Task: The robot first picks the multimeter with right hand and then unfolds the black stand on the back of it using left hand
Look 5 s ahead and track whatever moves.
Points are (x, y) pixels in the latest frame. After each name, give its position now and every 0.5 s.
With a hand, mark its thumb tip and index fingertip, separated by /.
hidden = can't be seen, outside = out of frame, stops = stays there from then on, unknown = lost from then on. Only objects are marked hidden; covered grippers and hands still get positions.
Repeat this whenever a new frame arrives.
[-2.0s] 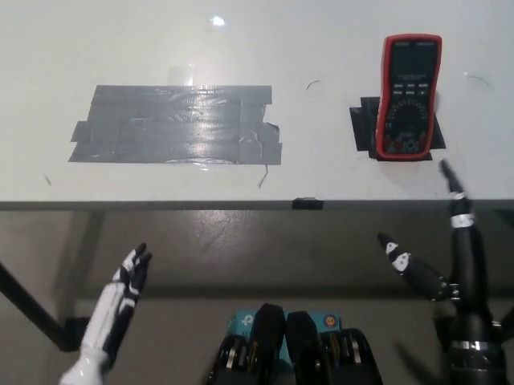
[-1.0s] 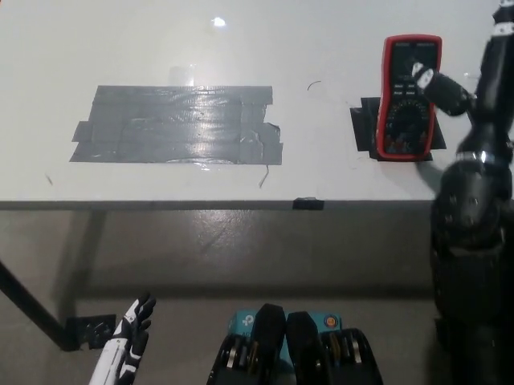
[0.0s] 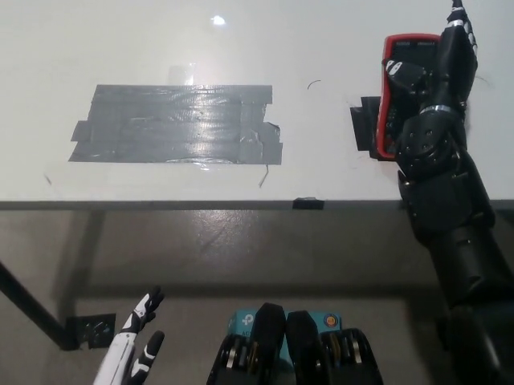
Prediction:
red multimeter with black stand: (408, 97) (408, 97) (408, 97) (408, 97) (408, 97) (409, 96) (410, 95) (413, 96) (405, 101) (396, 108) (390, 128)
left hand: (160, 333)/(157, 288) (161, 333)/(159, 286) (163, 330)/(160, 282) (162, 329)/(159, 279) (162, 326)/(160, 274) (162, 325)/(160, 273) (163, 319)/(161, 266) (163, 315)/(161, 261) (163, 314)/(161, 260) (164, 309)/(161, 255) (168, 275)/(166, 212)
right hand: (384, 62)/(455, 0) (385, 59)/(451, 0) (375, 53)/(443, 0) (372, 60)/(431, 0) (375, 59)/(429, 0) (377, 62)/(432, 7) (386, 56)/(430, 23) (399, 50)/(438, 32) (417, 54)/(450, 54) (433, 65)/(451, 86) (436, 100)/(440, 122)

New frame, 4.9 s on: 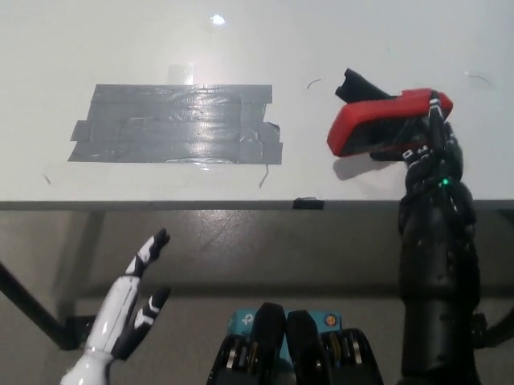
red multimeter with black stand: (390, 123) (390, 150) (360, 143) (333, 155) (330, 166) (343, 159) (353, 157) (357, 157) (357, 153) (367, 107) (374, 59)
left hand: (167, 290)/(165, 231) (174, 215)/(172, 137) (199, 176)/(199, 71) (250, 148)/(250, 11) (269, 198)/(289, 0) (266, 232)/(297, 0) (253, 224)/(278, 0) (265, 230)/(283, 13) (276, 247)/(290, 37) (279, 257)/(290, 47) (292, 275)/(304, 60)
right hand: (434, 93)/(442, 117) (443, 126)/(434, 143) (417, 102)/(405, 115) (392, 92)/(372, 91) (390, 93)/(365, 85) (405, 78)/(375, 68) (413, 73)/(380, 61) (416, 71)/(380, 59) (415, 66)/(379, 53) (432, 17)/(390, 10) (446, 1)/(398, 0)

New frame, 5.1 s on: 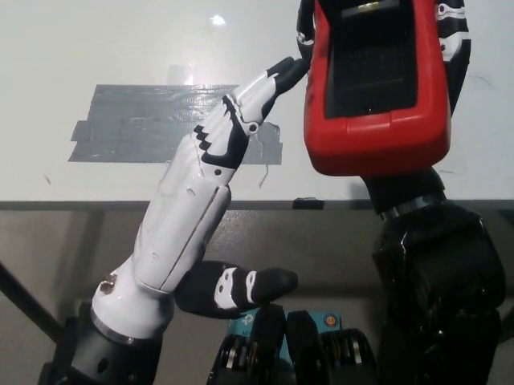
red multimeter with black stand: (375, 50) (375, 75) (350, 111) (323, 131) (343, 111) (360, 80) (355, 40) (390, 6) (410, 2) (446, 12) (439, 64)
left hand: (295, 279)/(307, 63) (81, 145)/(86, 11) (118, 90)/(119, 0) (304, 125)/(293, 0) (329, 161)/(334, 0) (347, 214)/(382, 10) (347, 227)/(350, 16) (399, 263)/(372, 65) (416, 302)/(394, 107) (313, 328)/(272, 123) (265, 334)/(217, 143)
right hand: (448, 0)/(399, 0) (444, 19)/(394, 0) (409, 37)/(366, 23) (375, 51)/(339, 38) (398, 33)/(360, 20) (426, 0)/(381, 0) (430, 0)/(381, 0) (470, 0)/(422, 0) (486, 0)/(434, 0) (509, 0)/(482, 0) (489, 27)/(473, 33)

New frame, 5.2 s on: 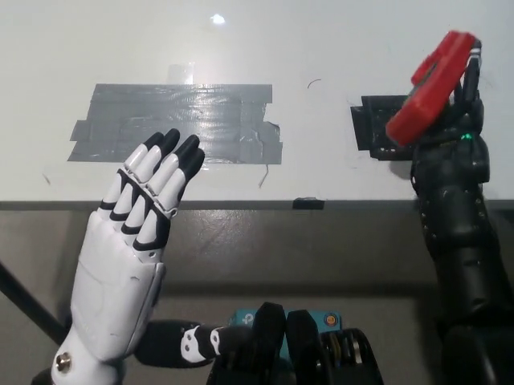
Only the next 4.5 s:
red multimeter with black stand: (432, 88) (430, 97) (413, 110) (399, 131) (393, 140) stops
left hand: (251, 335)/(201, 152) (254, 338)/(202, 162) (258, 339)/(208, 164) (261, 346)/(214, 170) (266, 343)/(222, 169) (262, 299)/(224, 144) (244, 238)/(214, 115) (192, 214)/(172, 134) (182, 279)/(170, 215) (181, 312)/(172, 255)
right hand: (477, 41)/(464, 50) (455, 45)/(459, 55) (411, 62)/(439, 63) (369, 81)/(409, 36) (352, 35)/(410, 6) (352, 37)/(418, 0) (358, 107)/(426, 20) (381, 206)/(461, 115) (381, 270)/(444, 192) (375, 299)/(429, 226)

